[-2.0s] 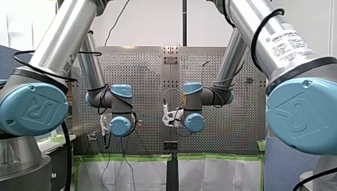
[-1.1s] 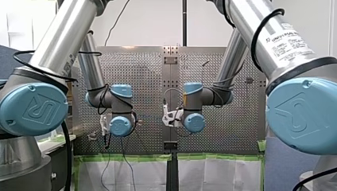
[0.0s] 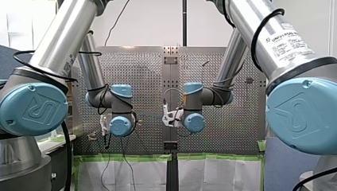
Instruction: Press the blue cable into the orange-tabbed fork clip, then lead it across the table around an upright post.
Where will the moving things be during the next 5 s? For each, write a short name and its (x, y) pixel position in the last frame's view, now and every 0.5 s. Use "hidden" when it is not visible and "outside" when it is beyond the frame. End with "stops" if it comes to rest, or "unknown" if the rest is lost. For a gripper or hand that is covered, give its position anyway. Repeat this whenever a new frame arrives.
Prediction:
blue cable: (125, 159) (125, 159) (125, 159) (125, 159) (125, 160) (124, 162) (123, 163) (122, 163) (121, 163) (119, 160) (117, 157)
robot's left gripper: (132, 117) (132, 117) (132, 117) (132, 117) (132, 117) (135, 123) (135, 124) (135, 124) (133, 126) (127, 121) (127, 115)
robot's right gripper: (181, 113) (181, 113) (181, 113) (181, 113) (181, 113) (179, 120) (179, 127) (179, 127) (179, 127) (180, 113) (174, 105)

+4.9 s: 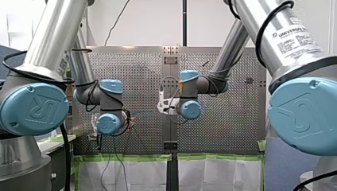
blue cable: (117, 156) (116, 159) (115, 161) (112, 166) (113, 166) (114, 164) (114, 163) (116, 162) (118, 162) stops
robot's left gripper: (127, 115) (126, 118) (122, 124) (117, 132) (121, 135) (122, 132) (120, 132) (120, 131) (120, 130) (120, 128) (120, 125)
robot's right gripper: (174, 103) (172, 111) (170, 118) (168, 134) (169, 132) (172, 130) (172, 130) (172, 130) (175, 128) (178, 125) (180, 123)

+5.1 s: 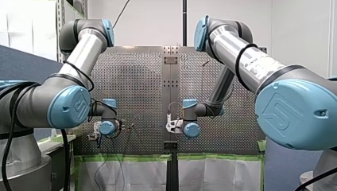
blue cable: (119, 160) (120, 160) (117, 160) (121, 160) (130, 160) stops
robot's left gripper: (119, 124) (118, 125) (117, 130) (119, 135) (120, 134) (122, 129) (125, 129) (125, 129) (126, 129) (129, 131) (138, 125)

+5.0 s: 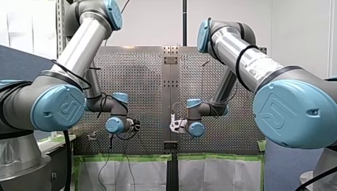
blue cable: (128, 159) (128, 159) (128, 159) (128, 159) (128, 159) (128, 159) (128, 159) (128, 159) (129, 158) (129, 153) (128, 147)
robot's left gripper: (138, 125) (143, 126) (140, 125) (142, 123) (140, 125) (140, 124) (138, 124) (138, 124) (140, 123) (144, 114) (146, 103)
robot's right gripper: (183, 123) (183, 123) (183, 123) (182, 123) (182, 123) (182, 123) (182, 123) (182, 123) (181, 121) (182, 111) (180, 94)

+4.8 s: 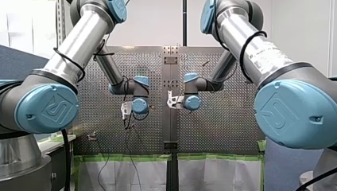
blue cable: (128, 149) (129, 143) (130, 136) (131, 130) (132, 126) (133, 123) (136, 122) (138, 121) (139, 122) stops
robot's left gripper: (145, 108) (146, 93) (145, 72) (148, 54) (150, 49) (155, 44) (168, 50) (175, 50) (178, 46) (186, 53) (192, 61)
robot's right gripper: (181, 101) (179, 82) (184, 66) (186, 58) (189, 50) (197, 44) (205, 44) (212, 45) (219, 45) (225, 46) (228, 47)

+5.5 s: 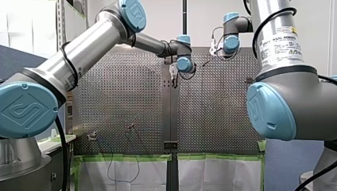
blue cable: (142, 124) (142, 123) (143, 122) (146, 118) (152, 113) (158, 108) (164, 104) (168, 100) (172, 97) (174, 95) (174, 94)
robot's left gripper: (193, 68) (193, 70) (190, 72) (190, 76) (190, 76) (189, 76) (188, 76) stops
robot's right gripper: (228, 53) (229, 64) (229, 81) (232, 92) (236, 102) (237, 117) (242, 130) (249, 144) (251, 146) (249, 152) (248, 148)

